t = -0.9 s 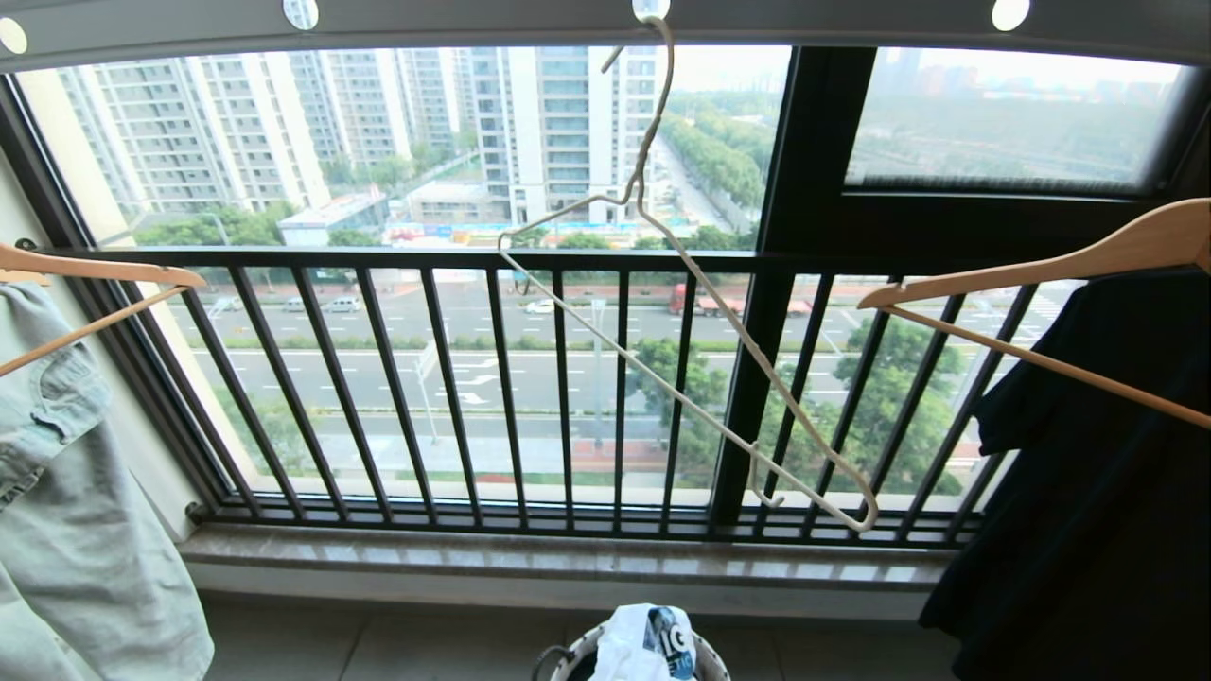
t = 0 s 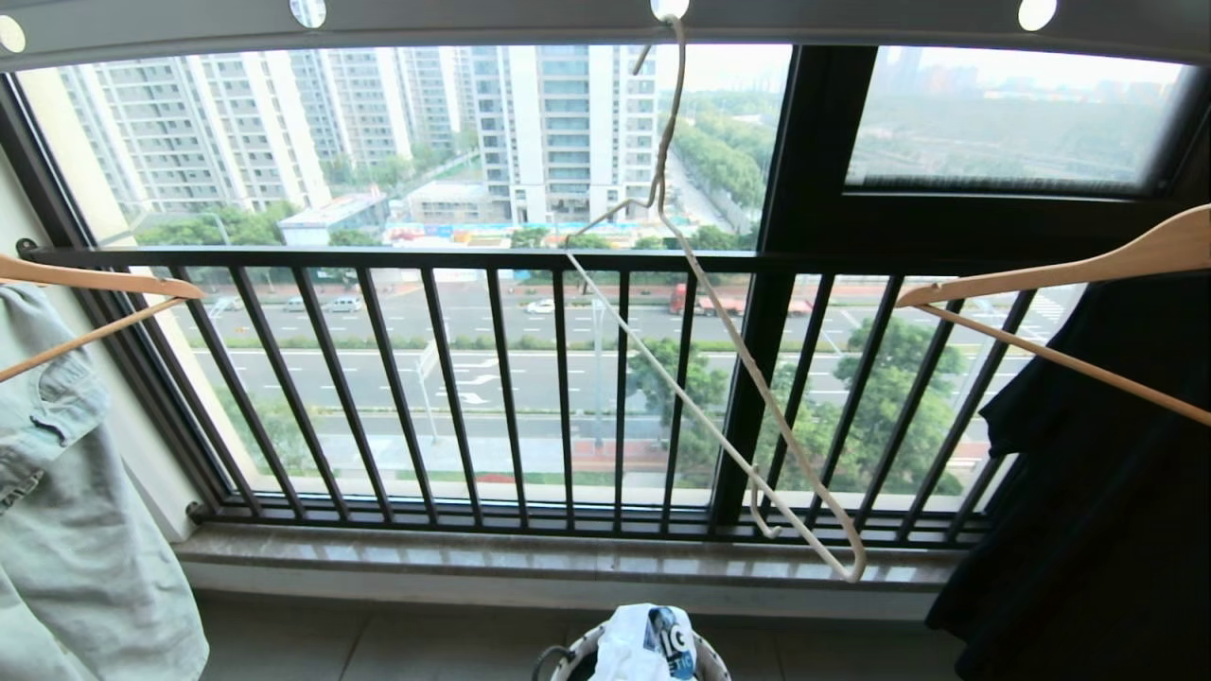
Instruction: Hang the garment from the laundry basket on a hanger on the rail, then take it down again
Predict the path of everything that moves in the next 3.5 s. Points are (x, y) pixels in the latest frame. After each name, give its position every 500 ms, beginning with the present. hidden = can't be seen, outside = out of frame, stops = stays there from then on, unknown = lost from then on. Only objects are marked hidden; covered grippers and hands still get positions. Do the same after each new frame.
beige wire hanger: (715, 331) (702, 338) (673, 343) (623, 320) (613, 319) (611, 321) (598, 318) (598, 325)

